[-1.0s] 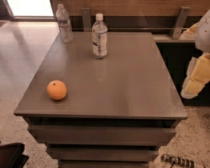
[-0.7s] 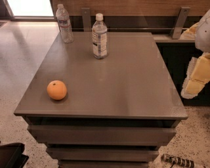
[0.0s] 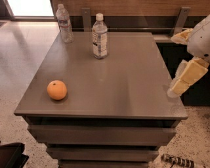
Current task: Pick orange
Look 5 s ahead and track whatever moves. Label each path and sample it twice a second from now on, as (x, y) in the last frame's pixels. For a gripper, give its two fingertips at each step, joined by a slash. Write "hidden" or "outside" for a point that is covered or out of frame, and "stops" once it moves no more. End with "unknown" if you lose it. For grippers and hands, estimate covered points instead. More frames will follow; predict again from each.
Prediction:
robot gripper: (171, 94)/(172, 39) (147, 97)/(152, 47) (129, 102)/(138, 55) (114, 107)/(126, 63) (105, 107)/(119, 63) (98, 107)/(114, 64) (89, 106)/(106, 66) (79, 105)/(97, 66) (71, 104)/(90, 67) (63, 106)/(82, 68) (54, 108)/(74, 69)

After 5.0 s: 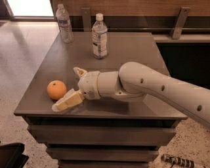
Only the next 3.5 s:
orange: (57, 90) (57, 89) (56, 87) (55, 87) (55, 88) (55, 85) (56, 78) (58, 67)
robot gripper: (54, 108)/(74, 69) (49, 107)/(66, 73) (49, 98)/(55, 80) (48, 97)/(54, 81) (48, 97)/(53, 82) (48, 95)/(54, 79) (49, 88)/(55, 72) (51, 78)/(57, 61)

